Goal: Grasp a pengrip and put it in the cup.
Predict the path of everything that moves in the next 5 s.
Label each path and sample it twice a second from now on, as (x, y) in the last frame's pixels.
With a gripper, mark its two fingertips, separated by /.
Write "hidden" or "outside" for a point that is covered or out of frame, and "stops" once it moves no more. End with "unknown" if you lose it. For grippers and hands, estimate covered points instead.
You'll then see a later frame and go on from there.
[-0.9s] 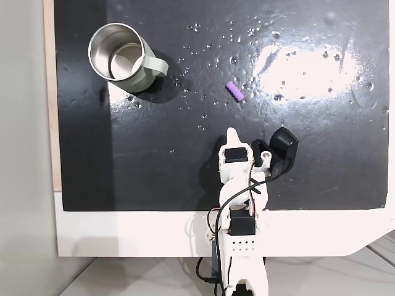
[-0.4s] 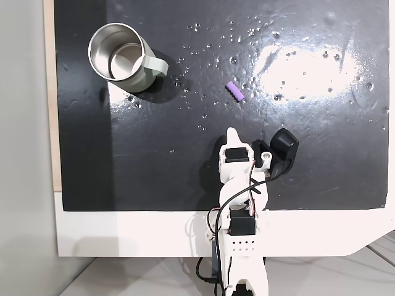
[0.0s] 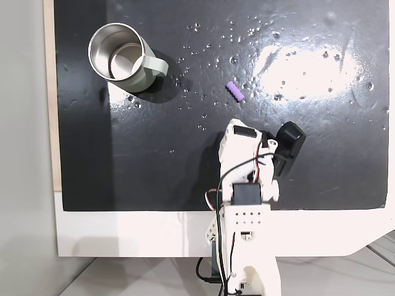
purple pen grip: (235, 91) (235, 91) hidden (235, 91) hidden hidden hidden (188, 54) hidden hidden hidden
gripper: (234, 124)/(234, 124) (229, 113)/(229, 113) (228, 106)/(229, 104) (236, 101)/(250, 84) (235, 101)/(250, 82) (235, 98)/(237, 95) (234, 86)/(234, 85) (194, 53)/(194, 51) (142, 37)/(142, 36) (114, 49)/(113, 47) (114, 48)/(104, 20)

